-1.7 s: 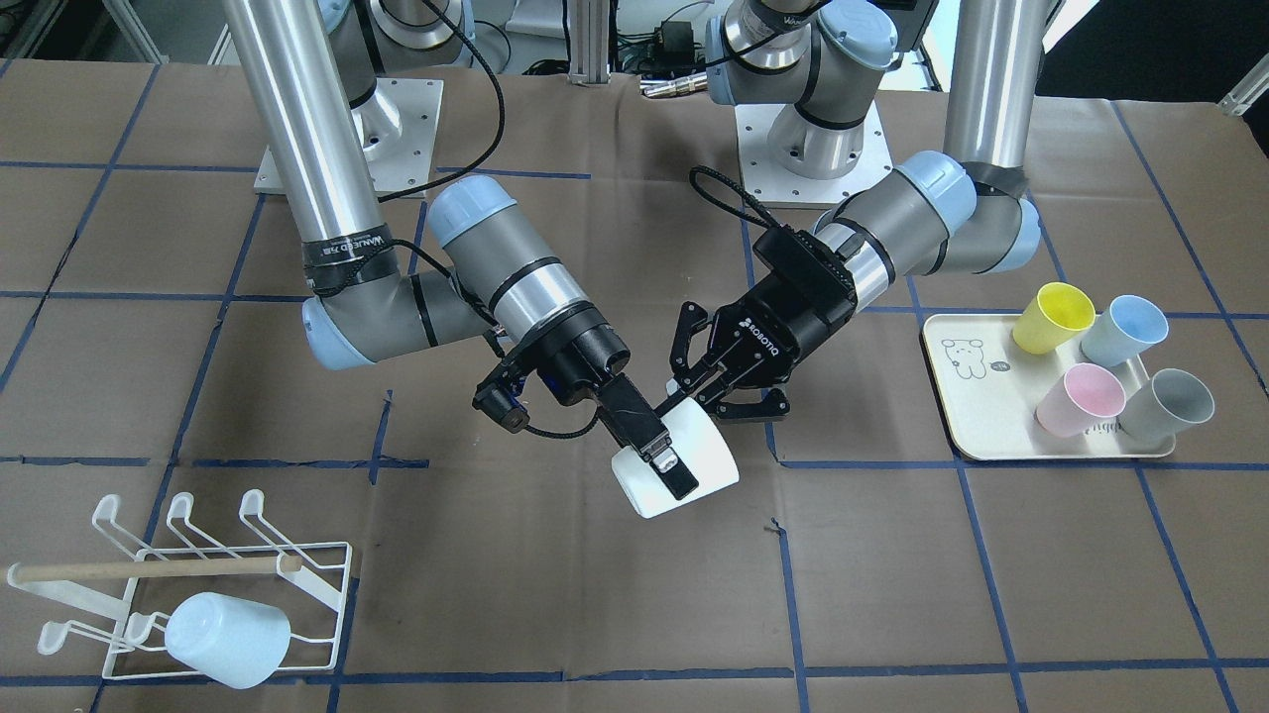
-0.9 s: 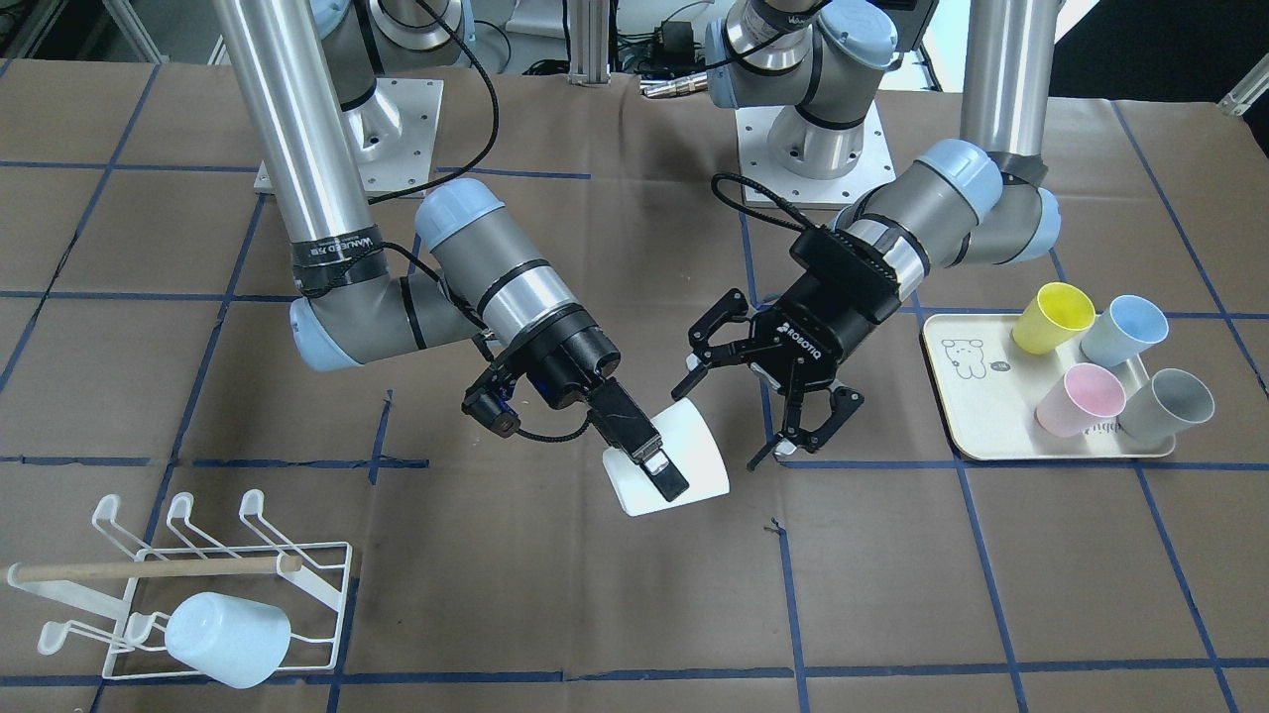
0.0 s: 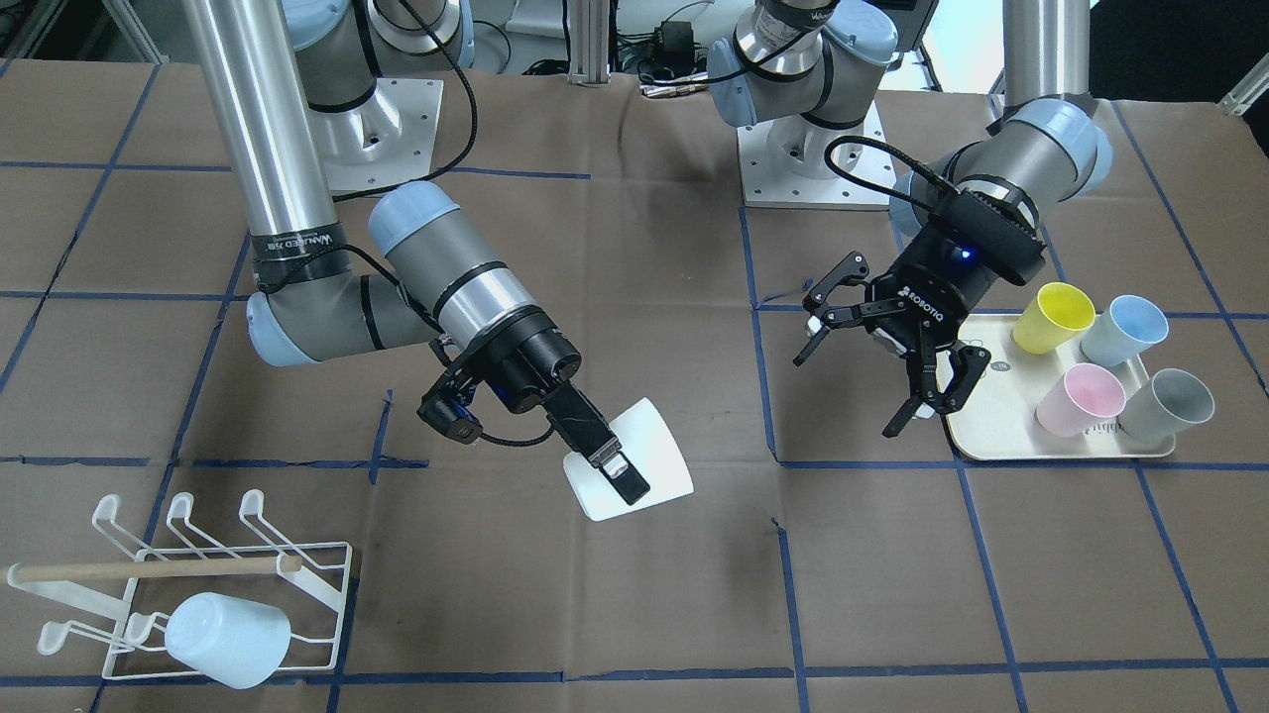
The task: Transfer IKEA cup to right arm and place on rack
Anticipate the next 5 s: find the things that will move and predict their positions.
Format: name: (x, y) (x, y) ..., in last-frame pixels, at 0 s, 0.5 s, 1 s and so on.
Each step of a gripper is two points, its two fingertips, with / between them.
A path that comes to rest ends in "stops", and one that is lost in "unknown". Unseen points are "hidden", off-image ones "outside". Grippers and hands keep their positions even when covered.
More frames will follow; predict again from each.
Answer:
white cup: (629, 459) (534, 453) (440, 446) (277, 482) (175, 526) (83, 570) (18, 609) (19, 632) (20, 656) (26, 650) (32, 645)
robot's left gripper: (884, 433)/(801, 367) (945, 426)/(855, 376) (946, 413)/(851, 387) (932, 324)/(837, 320) (916, 289)/(823, 290) stops
robot's right gripper: (643, 499)/(644, 500) (576, 475)/(583, 481) (457, 479)/(451, 499) (312, 507)/(266, 535) (157, 540)/(77, 558) (58, 579)/outside (8, 642)/outside (7, 679)/outside (26, 689)/outside (46, 686)/outside (54, 680)/outside

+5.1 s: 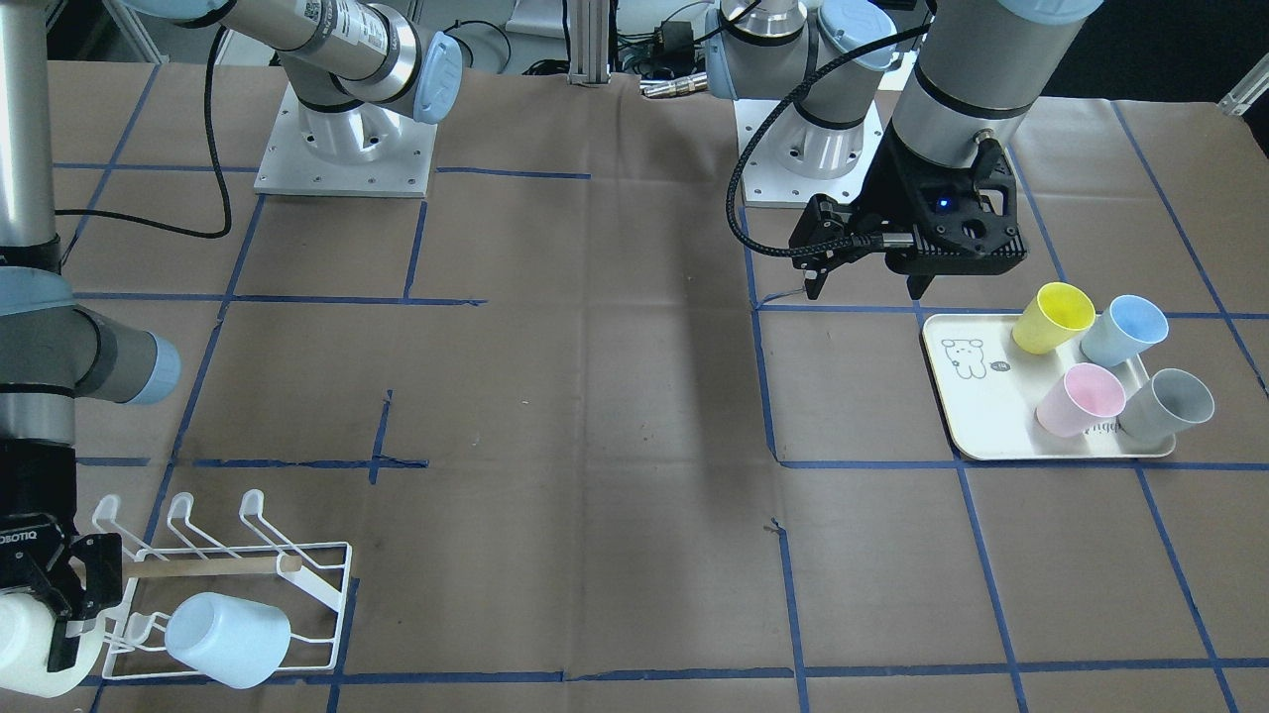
white cup: (34, 644) (61, 647) (77, 646) (91, 644) stops
robot's right gripper: (56, 679)/outside (61, 676)/outside (71, 665)/outside (28, 658)/outside outside (88, 511)/outside (287, 407)/(191, 422) (384, 306)/(293, 327) (385, 213)/(285, 227) (376, 187)/(279, 188) (375, 191)/(279, 188)

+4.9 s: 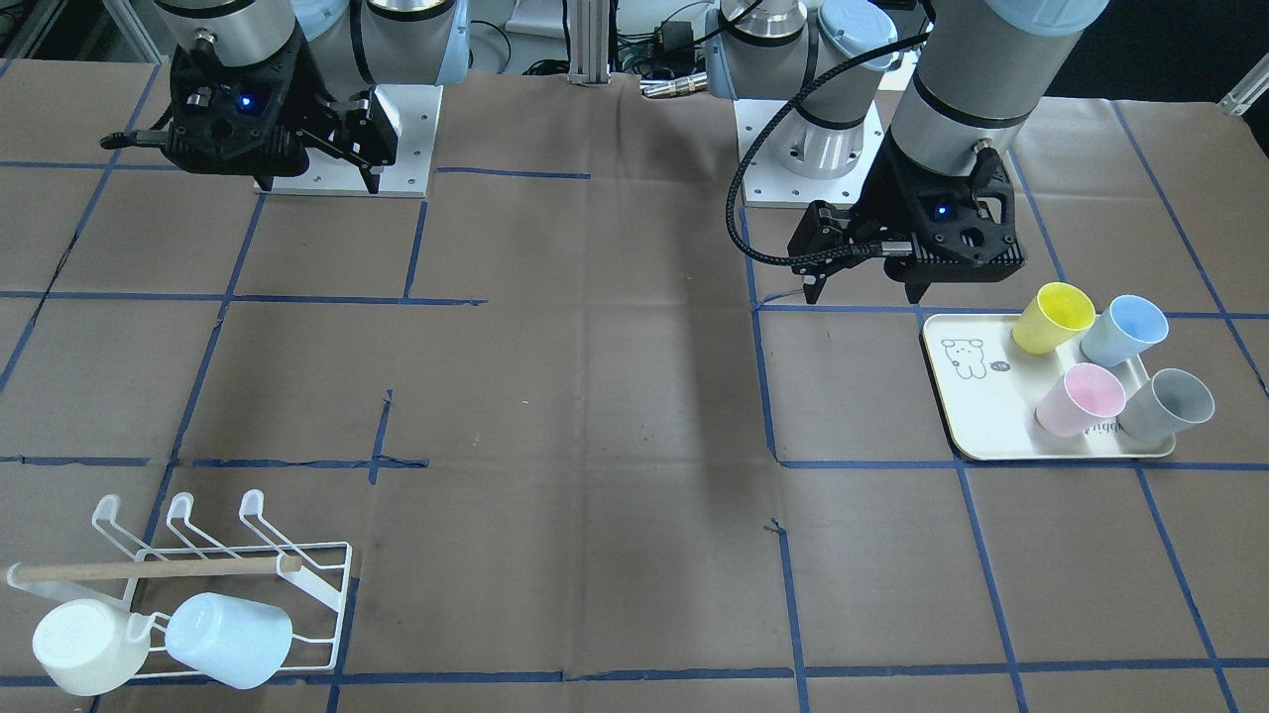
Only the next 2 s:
robot's right gripper: (373, 189)/(277, 186) (387, 198)/(292, 194) (395, 203)/(300, 202) stops

